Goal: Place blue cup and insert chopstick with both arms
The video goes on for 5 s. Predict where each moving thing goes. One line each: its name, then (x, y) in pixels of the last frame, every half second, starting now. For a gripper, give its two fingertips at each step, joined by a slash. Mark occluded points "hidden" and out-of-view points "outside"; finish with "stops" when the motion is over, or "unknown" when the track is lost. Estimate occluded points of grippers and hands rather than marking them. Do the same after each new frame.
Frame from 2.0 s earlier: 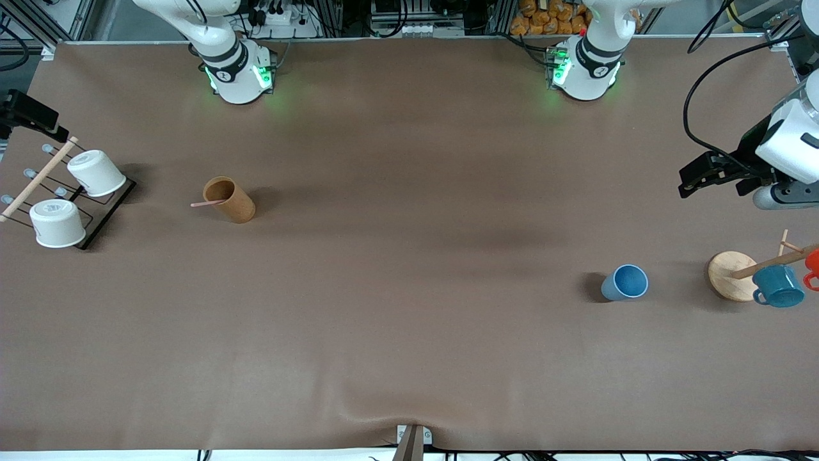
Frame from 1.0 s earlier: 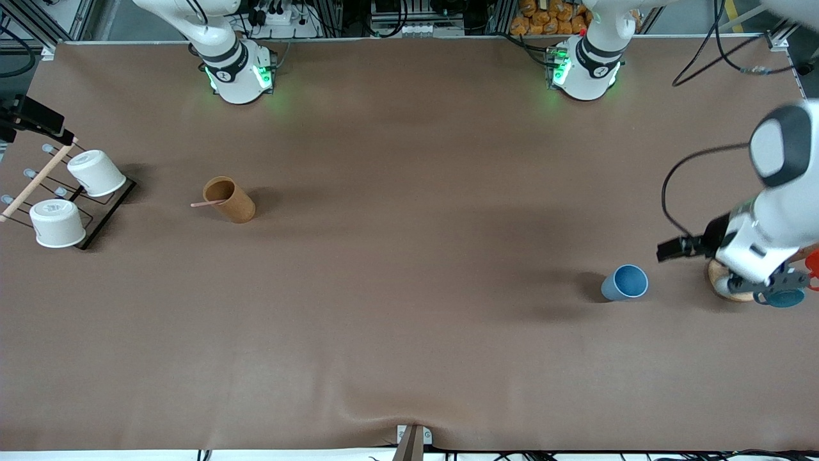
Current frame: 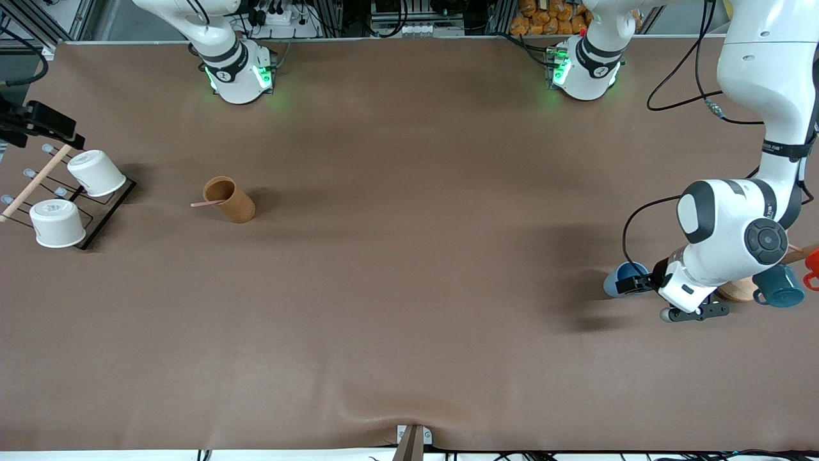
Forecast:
blue cup: (626, 280) (627, 279) (627, 279) (627, 279) (614, 280) (554, 272) (460, 238) (417, 209) stops
robot's left gripper: (623, 291)/(654, 287) (630, 292)/(656, 289) (638, 286)/(664, 284) (637, 278)/(658, 276) (641, 279)/(643, 279) (570, 274)/(572, 274) (467, 232)/(469, 232) (428, 201)/(429, 201) (421, 212)/(448, 205) (539, 232)/(577, 209) (638, 230)/(683, 209)
robot's right gripper: (28, 143)/(81, 145) (76, 165)/(126, 163) (126, 189)/(170, 186) (153, 203)/(191, 202) (174, 208)/(211, 209) (187, 206)/(224, 207) (184, 202)/(216, 203) (191, 201)/(212, 202) (195, 203)/(209, 204) (201, 202)/(204, 203) (188, 191)/(192, 191)

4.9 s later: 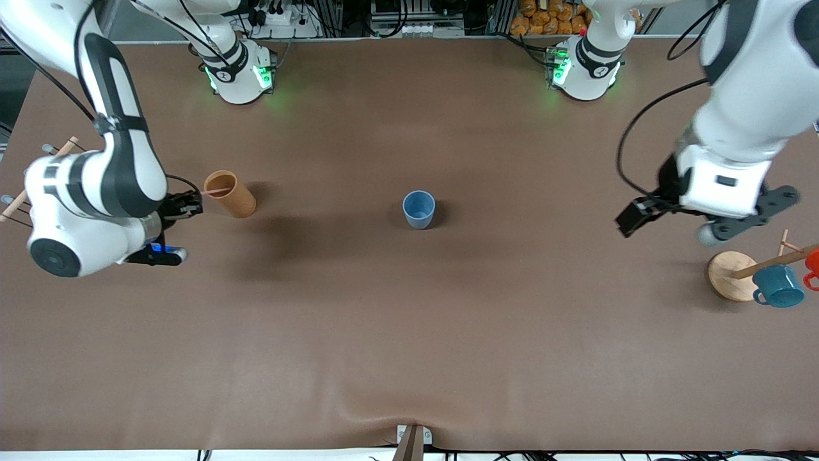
pink chopstick: (216, 192) (222, 192) (249, 192) (341, 192) (393, 192) (403, 193) (409, 195) (396, 197) (402, 203) stops
robot's left gripper: (625, 232)/(668, 210) (681, 203)/(731, 188) (697, 185)/(750, 175) (694, 188)/(746, 178) stops
robot's right gripper: (193, 194)/(197, 194) (170, 182)/(174, 182) (223, 185)/(227, 184) (318, 187)/(322, 185) (390, 168)/(394, 166) (391, 169)/(395, 167) (398, 169)/(401, 167) (387, 176)/(409, 162) (323, 194)/(364, 177) (178, 204)/(225, 195) (53, 168)/(105, 162)

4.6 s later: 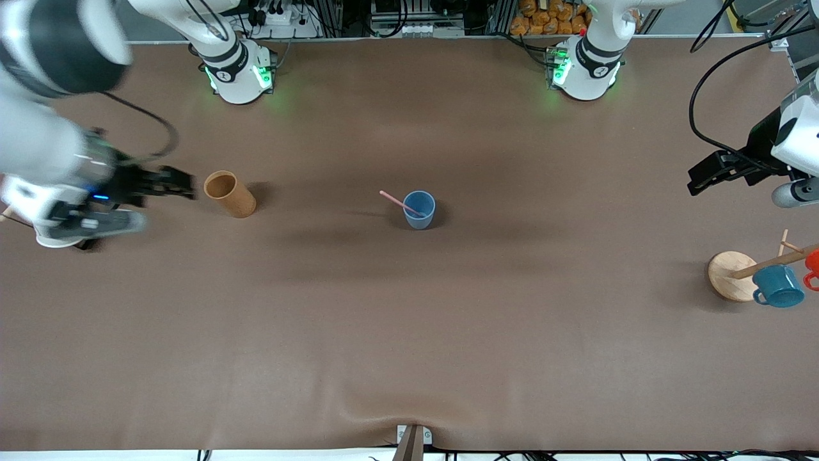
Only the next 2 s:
robot's right gripper: (147, 202)/(194, 195) (37, 156)/(90, 151) (22, 135)/(76, 136) stops

